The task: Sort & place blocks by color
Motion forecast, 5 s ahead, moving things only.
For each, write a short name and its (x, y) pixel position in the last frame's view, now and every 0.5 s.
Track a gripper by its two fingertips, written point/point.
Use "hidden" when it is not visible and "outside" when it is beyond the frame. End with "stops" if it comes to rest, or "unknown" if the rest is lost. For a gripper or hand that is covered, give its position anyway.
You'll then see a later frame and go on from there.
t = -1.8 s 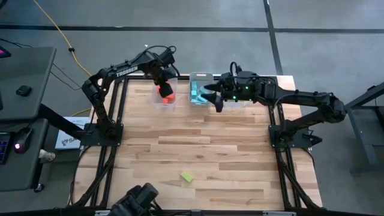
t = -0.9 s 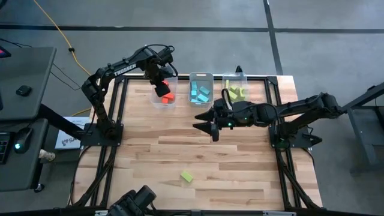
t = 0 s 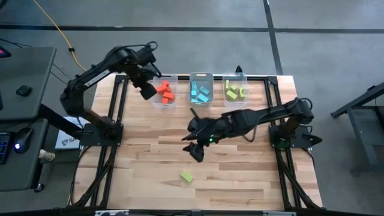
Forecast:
robot's right gripper: (184, 148)/(187, 139) (181, 158)/(186, 149) (184, 170)/(189, 161) (183, 176)/(187, 168) (183, 179)/(187, 171) (184, 180)/(189, 173) (186, 177)/(190, 172) (187, 177)/(191, 172) (188, 174)/(193, 169) (189, 174)/(194, 170) (193, 172)/(197, 169)

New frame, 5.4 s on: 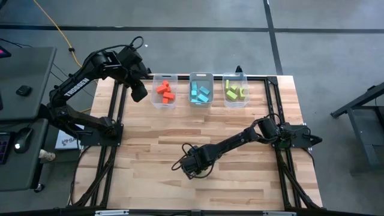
lime green block: hidden (201, 170) (202, 170) hidden hidden hidden (237, 89) (235, 88) stops
robot's right gripper: (200, 167)/(204, 164) (200, 166)/(203, 164) (198, 163)/(201, 161) (196, 144)/(199, 141) (207, 107)/(209, 104) (230, 81)/(233, 78) (234, 81)/(237, 79) (235, 83)/(238, 81) (231, 90)/(234, 89) (232, 91)/(235, 89) (229, 87)/(236, 85)

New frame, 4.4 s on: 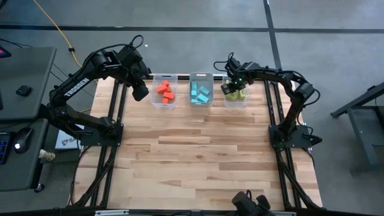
robot's left gripper: (144, 84)/(147, 89) (144, 84)/(147, 89) (145, 83)/(148, 88) (146, 88)/(148, 93) (148, 105)/(149, 111) (141, 112)/(140, 118) (145, 114)/(145, 120) (152, 115)/(152, 120) stops
robot's right gripper: (231, 91)/(234, 90) (229, 89)/(235, 86) (226, 80)/(232, 77) (219, 79)/(222, 75) (203, 84)/(206, 79) (198, 84)/(201, 79) (195, 91)/(197, 87) (207, 89)/(208, 83) (244, 85)/(245, 79) (251, 98)/(252, 92) (251, 111)/(252, 106)

